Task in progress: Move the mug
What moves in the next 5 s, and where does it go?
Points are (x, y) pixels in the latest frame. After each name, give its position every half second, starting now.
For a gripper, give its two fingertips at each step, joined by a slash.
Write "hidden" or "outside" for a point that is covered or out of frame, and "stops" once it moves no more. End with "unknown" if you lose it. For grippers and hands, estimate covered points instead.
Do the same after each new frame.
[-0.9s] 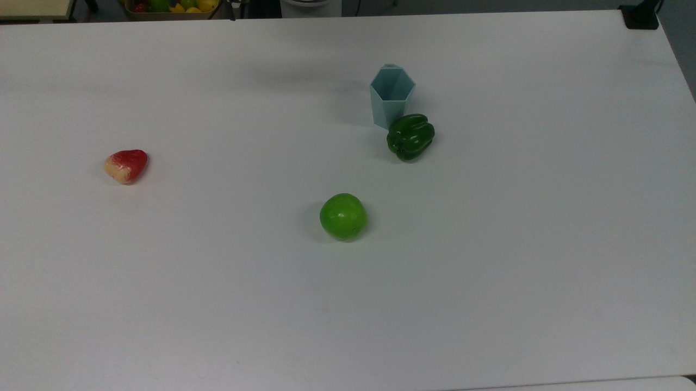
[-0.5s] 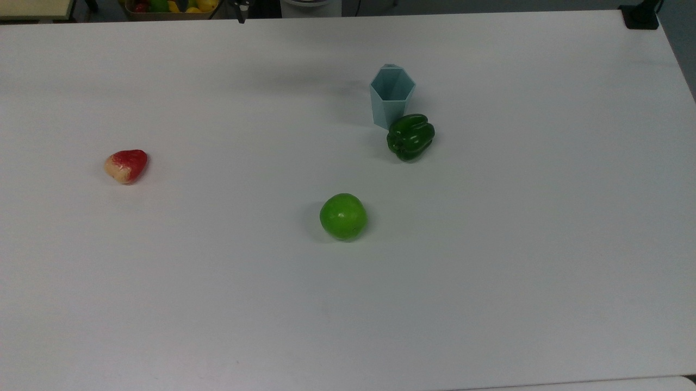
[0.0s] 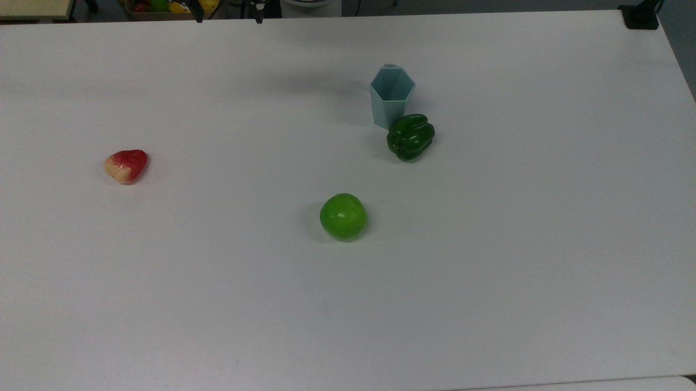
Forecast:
light blue hexagonal mug: (391, 96) (391, 96) (391, 96) (391, 96) (391, 96) (391, 96) (391, 96) (391, 96) (392, 96) (395, 97) (377, 90)
gripper: (206, 19)/(261, 20) (203, 23)/(259, 20) (213, 31)/(269, 26) (270, 30)/(326, 18) (311, 45)/(360, 29) (334, 44)/(378, 30) (359, 52)/(399, 40) (373, 67)/(406, 58) (383, 76)/(404, 70) (387, 76)/(399, 72) (375, 63)/(387, 60)

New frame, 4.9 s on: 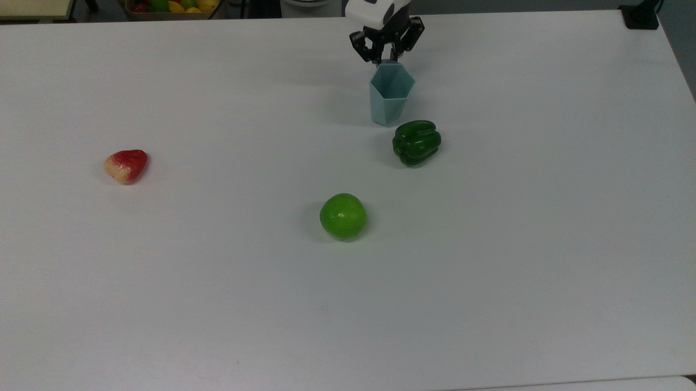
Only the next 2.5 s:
light blue hexagonal mug: (390, 92) (334, 83) (246, 93) (245, 104) stops
gripper: (381, 70)/(393, 67) (332, 57)/(346, 56) (252, 68)/(265, 69) (249, 81)/(262, 81) (245, 81)/(266, 81) (230, 56)/(277, 58)

